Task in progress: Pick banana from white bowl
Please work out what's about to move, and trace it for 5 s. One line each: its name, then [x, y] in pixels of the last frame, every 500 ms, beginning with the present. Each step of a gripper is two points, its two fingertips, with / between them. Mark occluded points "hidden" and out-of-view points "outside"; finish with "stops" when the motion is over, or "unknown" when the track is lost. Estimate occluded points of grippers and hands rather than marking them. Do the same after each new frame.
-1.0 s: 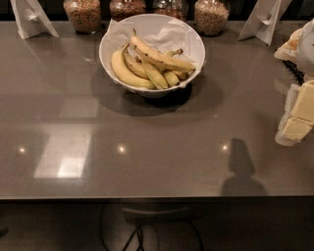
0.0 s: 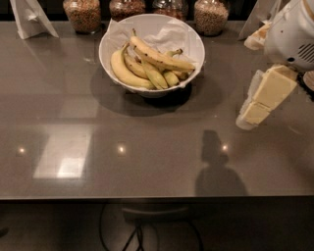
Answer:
robot gripper: [244, 126]/[248, 109] [202, 109]/[207, 93] [174, 98]/[181, 82] [158, 91]/[165, 76] [149, 86]/[157, 72] [141, 76]/[149, 62] [140, 69]/[149, 55] [144, 76]/[153, 59] [151, 78]/[159, 61] [156, 73]/[163, 61] [157, 65]/[163, 55]

